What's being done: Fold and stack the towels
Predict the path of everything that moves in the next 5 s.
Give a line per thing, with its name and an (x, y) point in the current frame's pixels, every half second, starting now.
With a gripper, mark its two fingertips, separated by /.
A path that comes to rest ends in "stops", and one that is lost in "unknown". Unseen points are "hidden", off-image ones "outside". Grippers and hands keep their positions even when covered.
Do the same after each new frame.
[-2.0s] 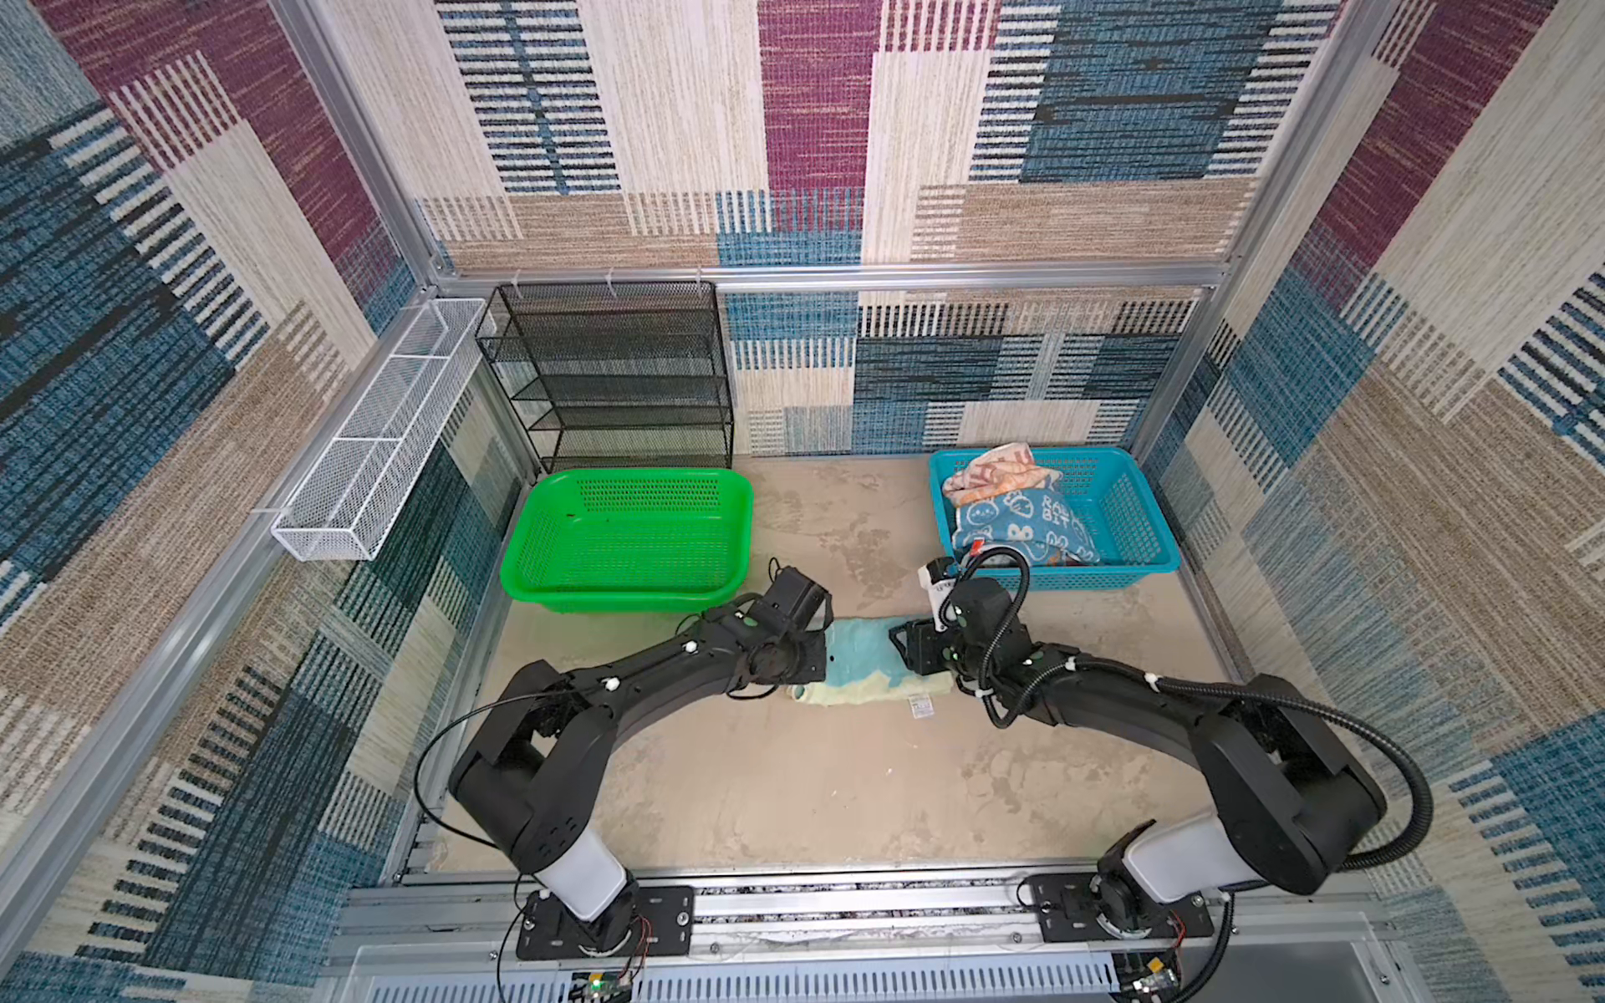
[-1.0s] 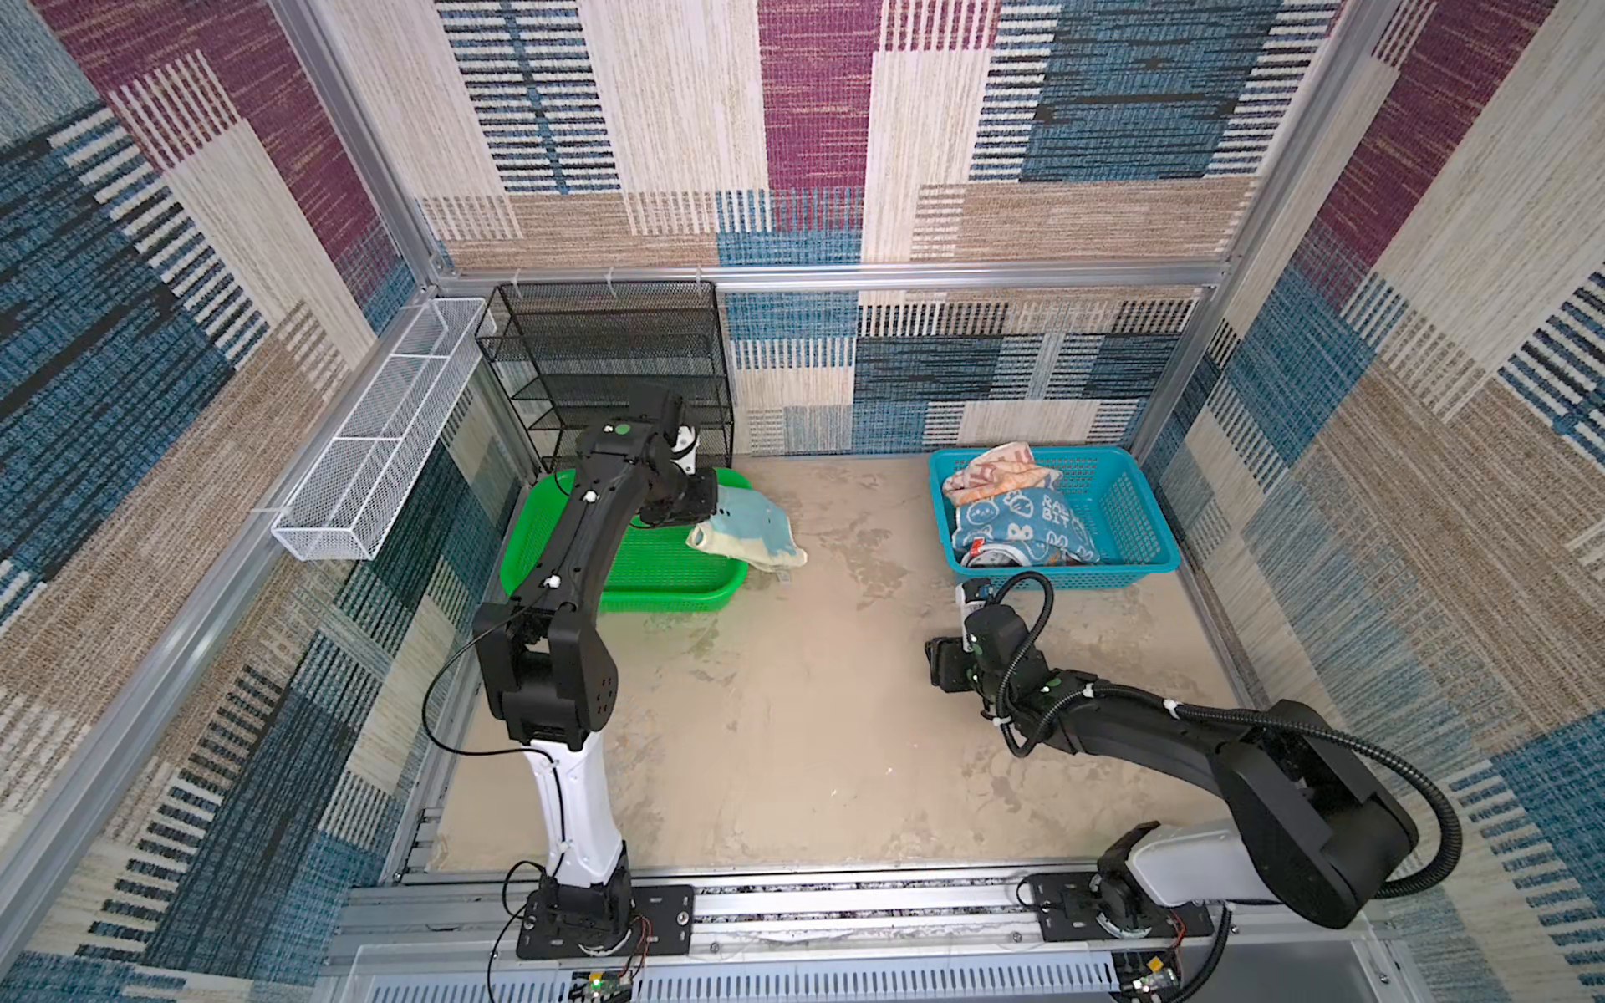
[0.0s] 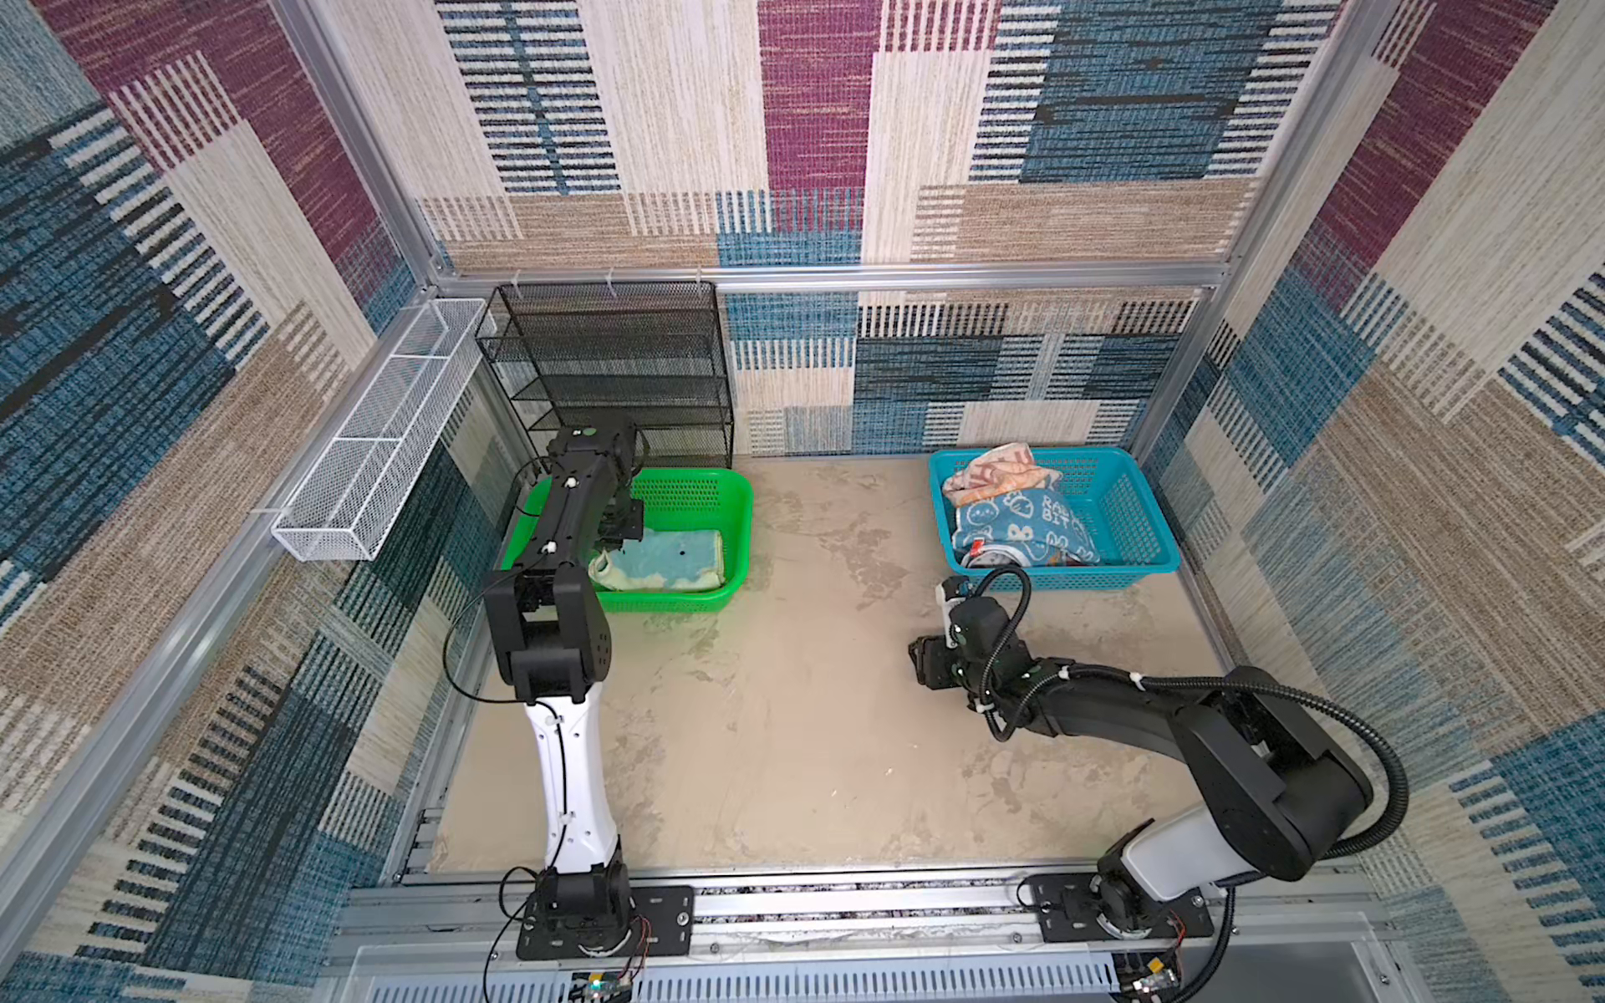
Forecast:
blue rabbit-print towel: (1023, 527) (1023, 527) (1023, 527) (1023, 527) (1023, 527) (1023, 527) (1023, 527) (1023, 522) (1023, 507) (978, 514) (910, 547)
robot's left gripper: (604, 548)/(608, 549) (562, 546)/(626, 552) (594, 539)/(661, 540) (702, 577)/(765, 586) (777, 600)/(832, 617) (795, 610)/(848, 629) (797, 611)/(851, 631) (798, 611)/(852, 632) (791, 609)/(846, 629) (768, 600)/(828, 619) (729, 598)/(794, 620)
robot's right gripper: (911, 649)/(944, 645) (910, 643)/(944, 640) (910, 642)/(945, 639) (902, 615)/(942, 610) (941, 528)/(990, 527) (983, 533)/(1029, 534) (996, 540)/(1017, 540) (1028, 504)/(1029, 504) (1048, 459)/(1050, 458) (975, 458)/(977, 457) (853, 512)/(854, 511)

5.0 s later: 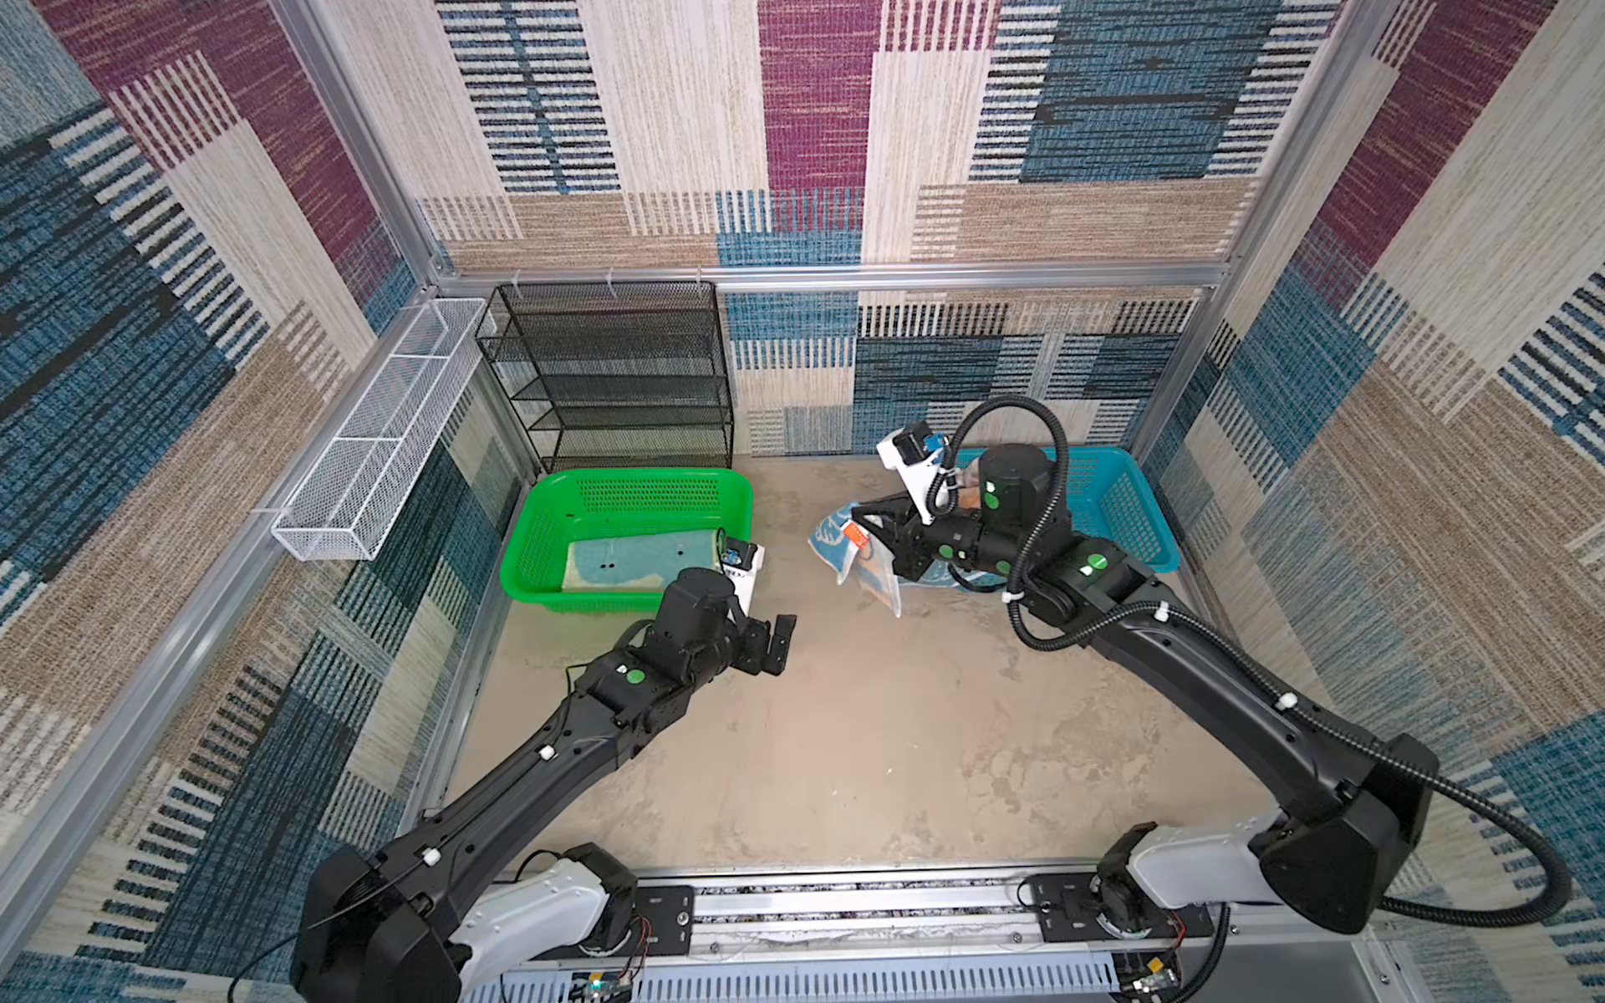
blue rabbit-print towel: (910, 547) (864, 558) (881, 583) (892, 594) (896, 594) (905, 597) stops
robot's left gripper: (729, 598)/(794, 620) (709, 604)/(775, 625) (710, 614)/(775, 640) (787, 614)/(831, 646) (802, 598)/(829, 616) (817, 596)/(820, 598) (819, 598)/(822, 600) (797, 585)/(800, 586) (788, 555)/(792, 556) stops
robot's right gripper: (853, 512)/(854, 511) (773, 508)/(774, 507) (814, 554)/(815, 553) (830, 552)/(832, 551) (832, 557)/(833, 556) (835, 579)/(836, 578) (846, 624)/(857, 618) (857, 647)/(881, 635) (861, 663)/(885, 646) (853, 673)/(870, 659) (845, 671)/(857, 662)

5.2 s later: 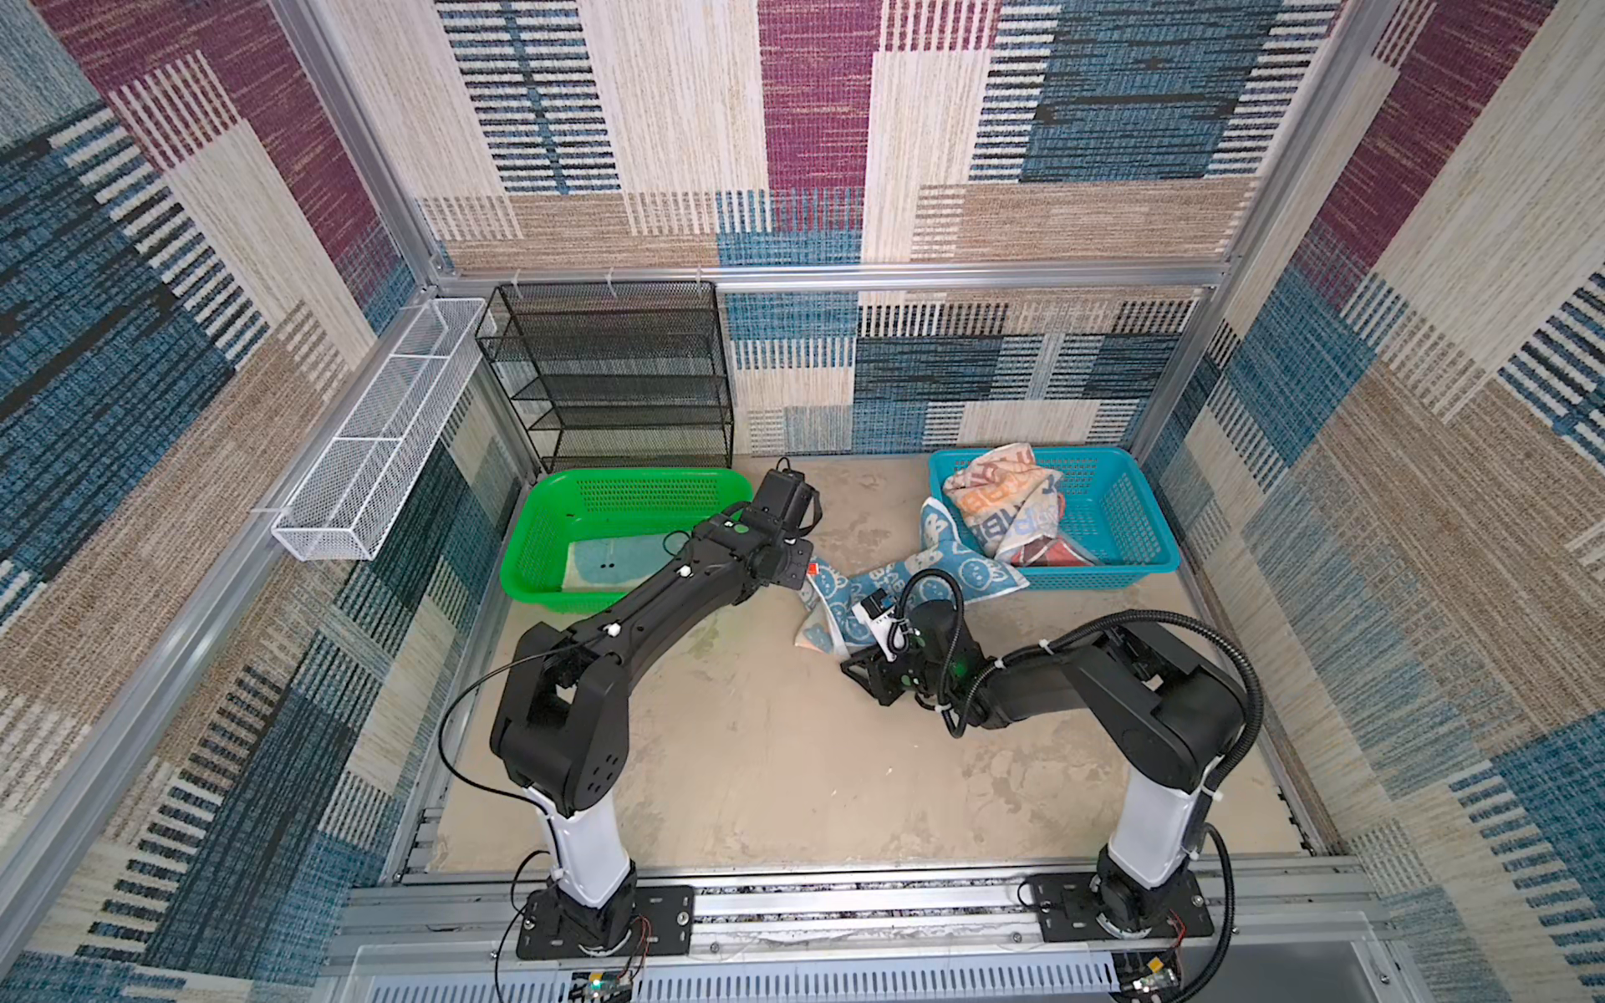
blue rabbit-print towel: (910, 589) (910, 589) (908, 586) (902, 575) (892, 542) (893, 526) (871, 584) (863, 619) (857, 609) (854, 616) (856, 634)
robot's left gripper: (778, 557)/(781, 558) (777, 559)/(780, 560) (776, 560)/(779, 560) (773, 546)/(776, 547) (763, 480)/(767, 481) (748, 461)/(752, 463) (747, 480)/(751, 483) (748, 477)/(752, 479) (771, 482)/(775, 483) (768, 494)/(772, 495) (768, 551)/(771, 552)
robot's right gripper: (842, 668)/(851, 660) (839, 663)/(855, 652) (837, 659)/(841, 656) (867, 606)/(868, 605) (941, 481)/(943, 481) (970, 450)/(971, 450) (1021, 483)/(1023, 481) (987, 466)/(989, 465) (956, 477)/(958, 476) (936, 492)/(937, 491) (928, 536)/(930, 536)

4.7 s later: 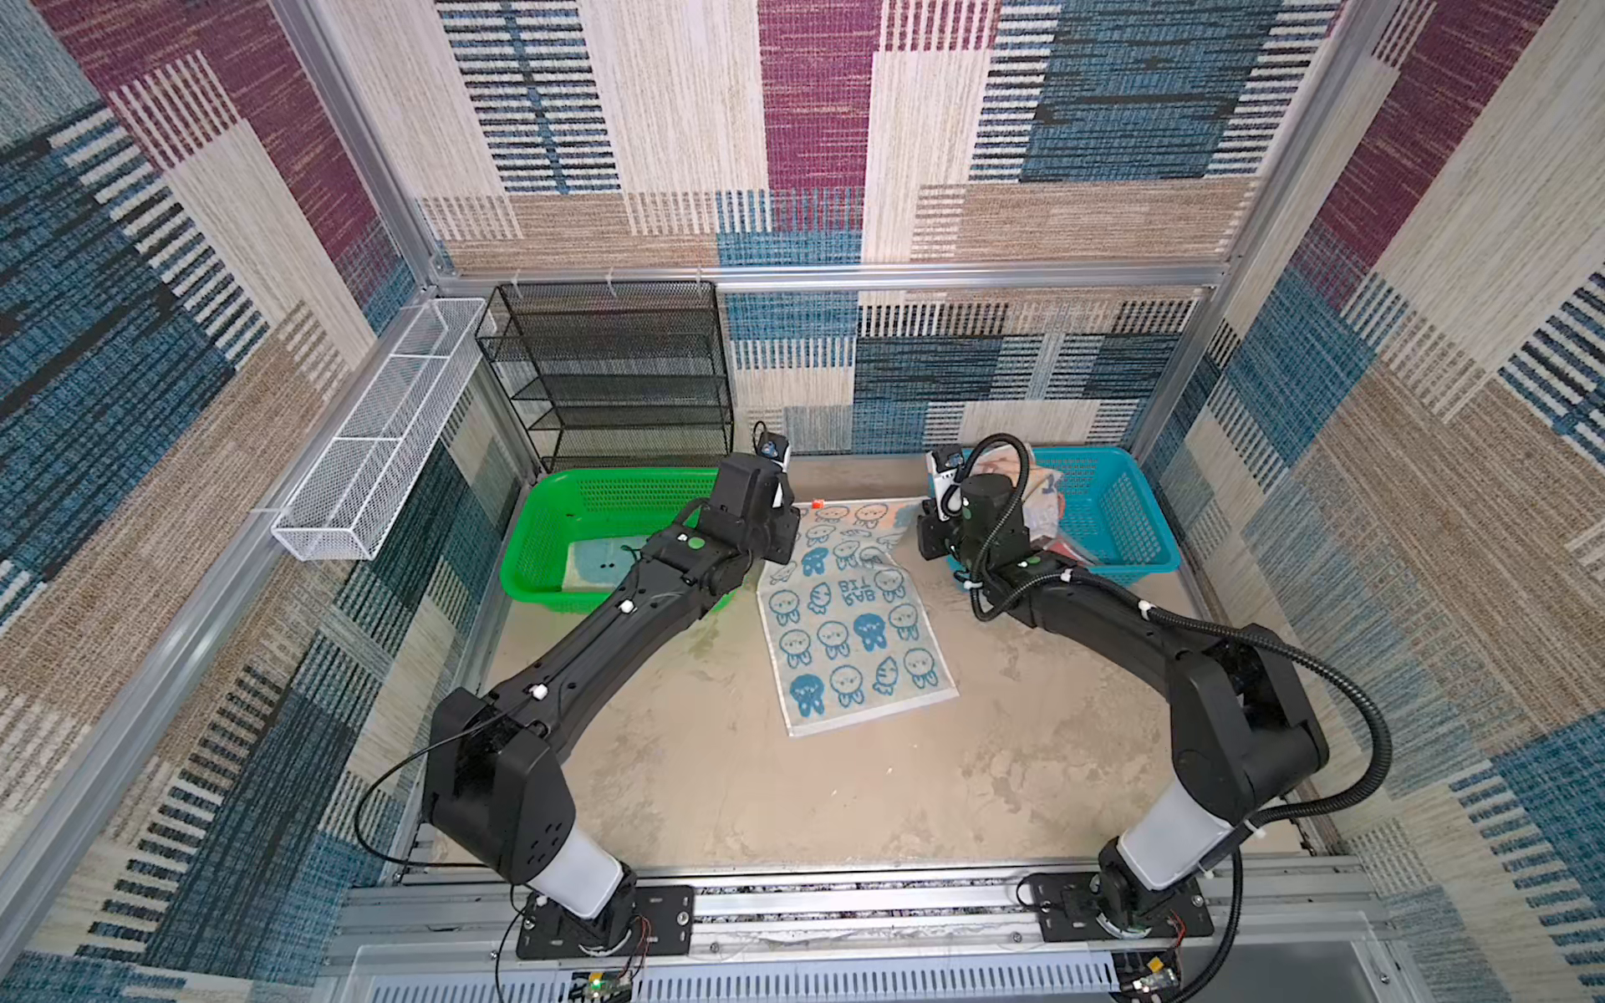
blue rabbit-print towel: (853, 622) (858, 642) (859, 649) (854, 649) (848, 649) (853, 649) (857, 649) (858, 649) (880, 665) stops
robot's left gripper: (767, 510)/(770, 511) (774, 579)/(778, 580) (778, 621)/(781, 621) (777, 675)/(780, 675) (750, 694)/(771, 697) (724, 674)/(776, 679) (752, 651)/(801, 657) (763, 664)/(808, 671) (759, 663)/(803, 671) (782, 602)/(830, 611) (777, 597)/(822, 604)
robot's right gripper: (931, 503)/(932, 502) (934, 564)/(935, 563) (942, 605)/(943, 605) (938, 674)/(939, 674) (933, 692)/(951, 692) (925, 658)/(953, 659) (930, 687)/(948, 688) (936, 682)/(938, 683) (964, 719)/(970, 720) (940, 639)/(973, 643) (940, 604)/(967, 608)

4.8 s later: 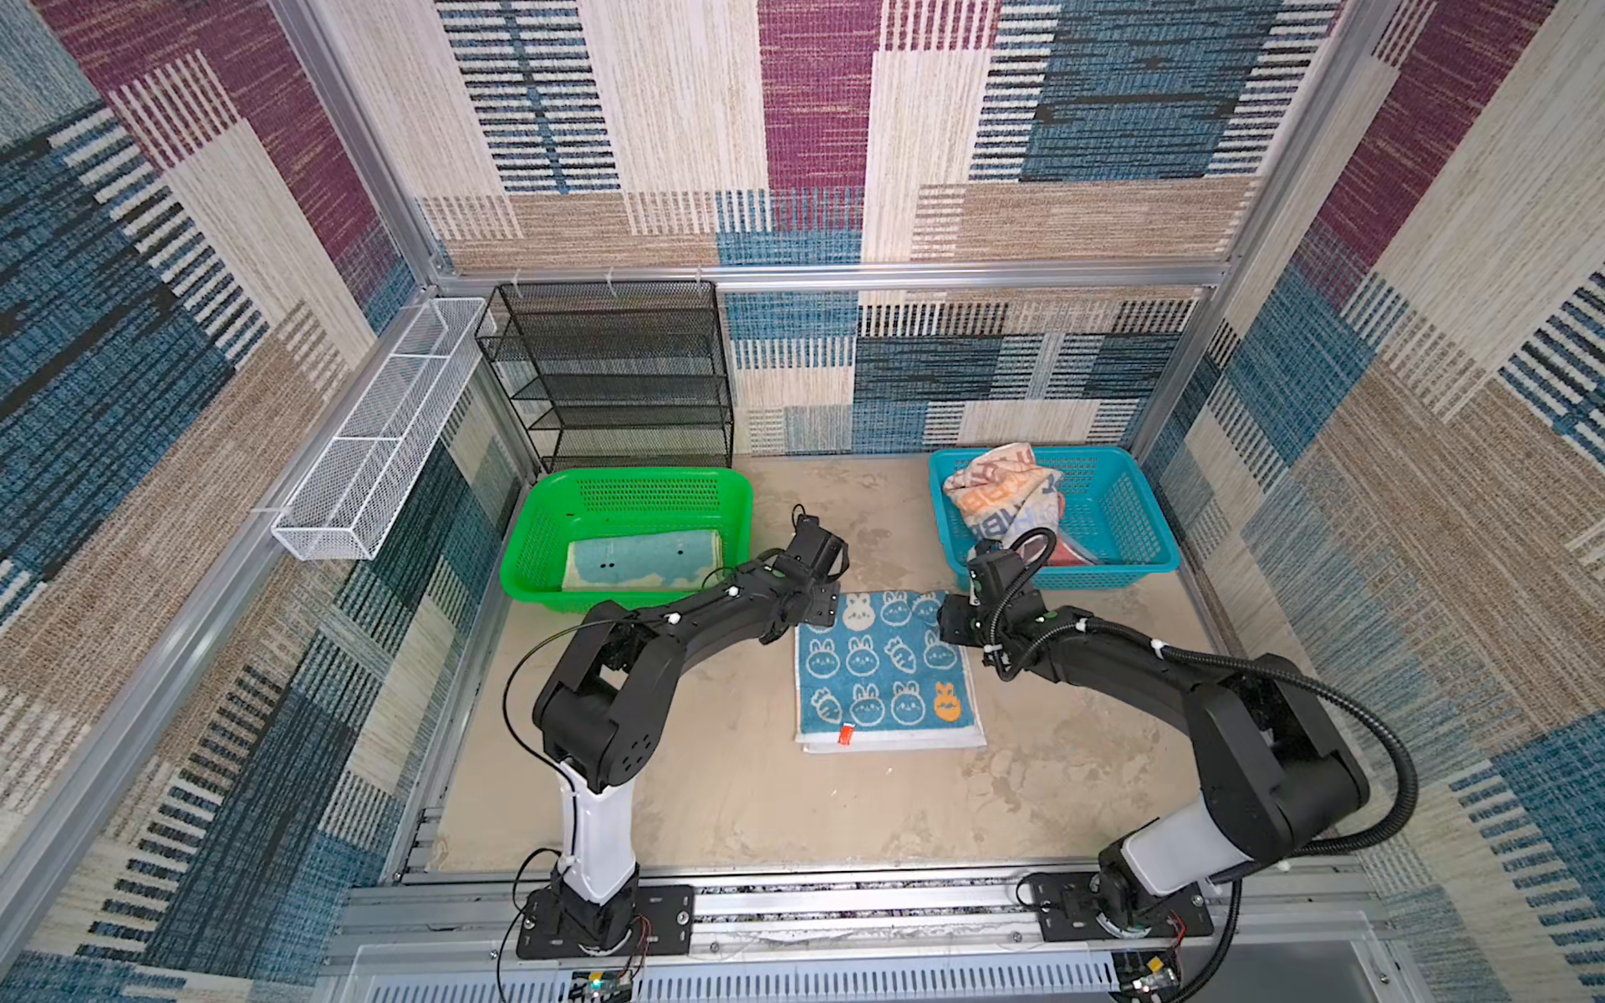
blue rabbit-print towel: (885, 670) (885, 670) (883, 670) (879, 670) (870, 658) (860, 644) (863, 667) (870, 672) (870, 672) (866, 672) (849, 624)
robot's left gripper: (780, 593)/(825, 600) (775, 596)/(818, 602) (787, 601)/(813, 604) (795, 601)/(798, 601) (788, 576)/(791, 576) (779, 602)/(782, 603) (788, 678)/(793, 679) (757, 680)/(814, 690) (755, 695)/(812, 693) (809, 682)/(827, 681) (820, 627)/(825, 627)
robot's right gripper: (940, 614)/(970, 618) (934, 598)/(955, 602) (940, 593)/(944, 594) (944, 592)/(945, 592) (942, 570)/(942, 570) (945, 586)/(945, 586) (952, 658)/(952, 658) (943, 633)/(969, 634) (910, 653)/(928, 654) (906, 660)/(918, 661) (907, 631)/(941, 633)

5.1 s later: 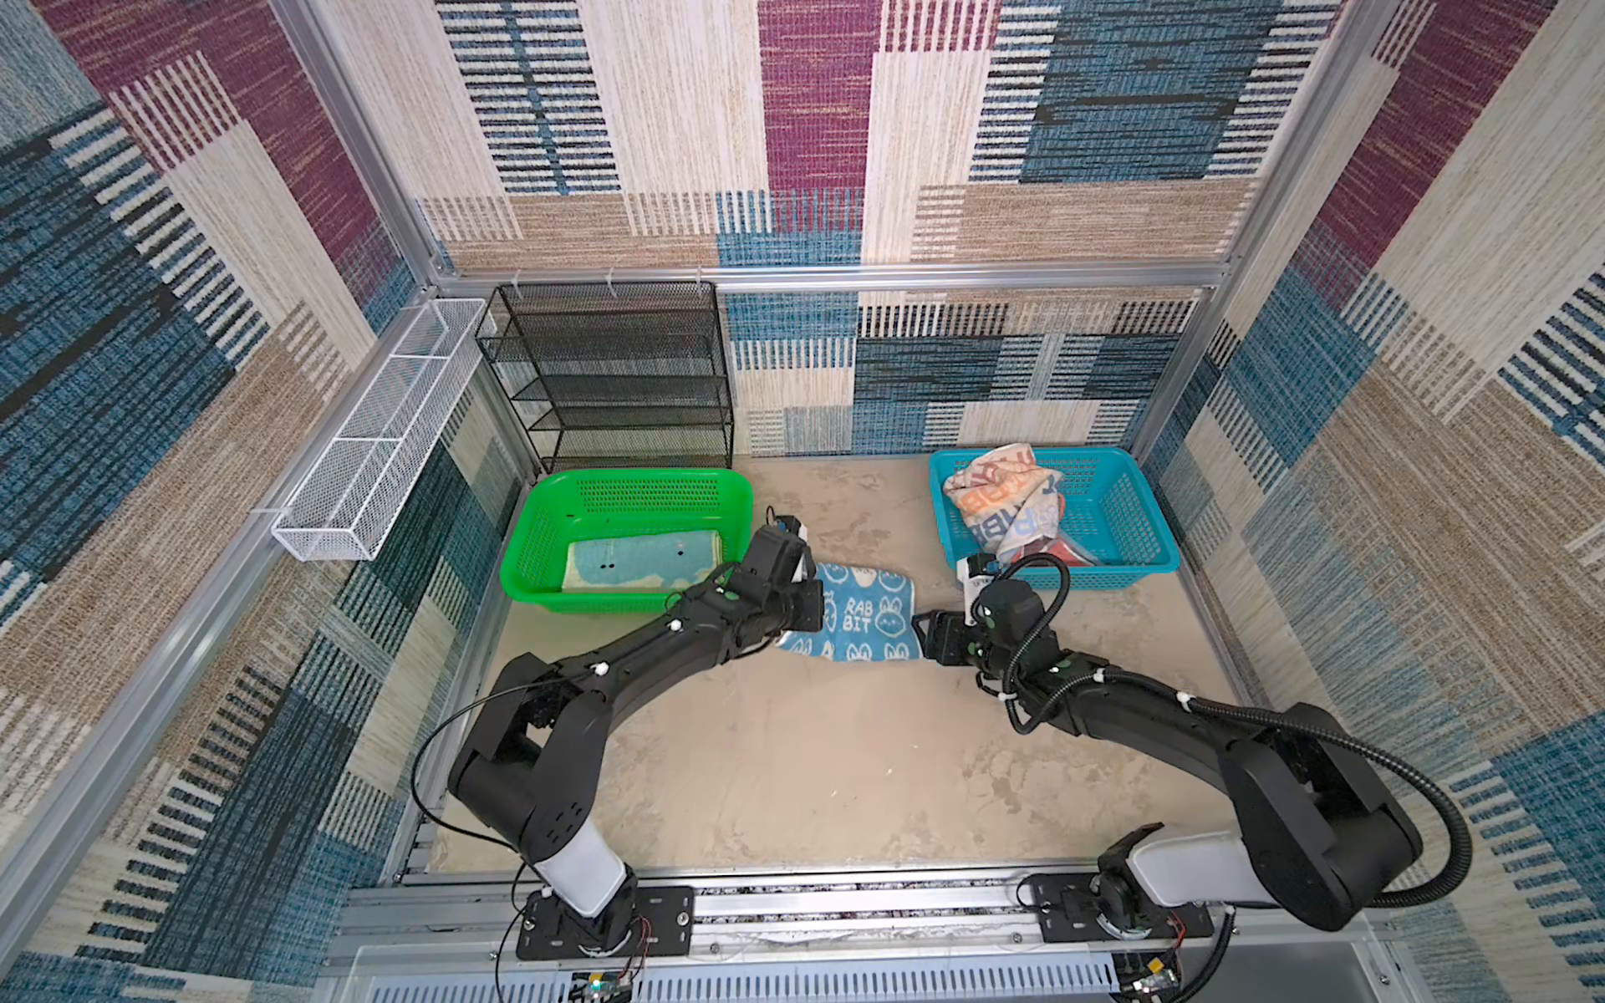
blue rabbit-print towel: (845, 612) (755, 560) (699, 539) (666, 549) (654, 555) stops
robot's left gripper: (810, 600)/(815, 600) (746, 531)/(752, 531) (653, 516)/(658, 516) (625, 528)/(630, 529) (582, 524)/(644, 536) (603, 525)/(668, 529) (706, 574)/(763, 582) (801, 617)/(847, 639) (820, 627)/(866, 653) stops
robot's right gripper: (914, 620)/(950, 622) (928, 627)/(969, 627) (926, 634)/(967, 633) (924, 638)/(965, 638) (923, 636)/(965, 635) (922, 636)/(965, 635) (915, 631)/(960, 630) (895, 607)/(942, 605) (911, 550)/(966, 550) (999, 497)/(1051, 515) (1016, 502)/(1052, 518)

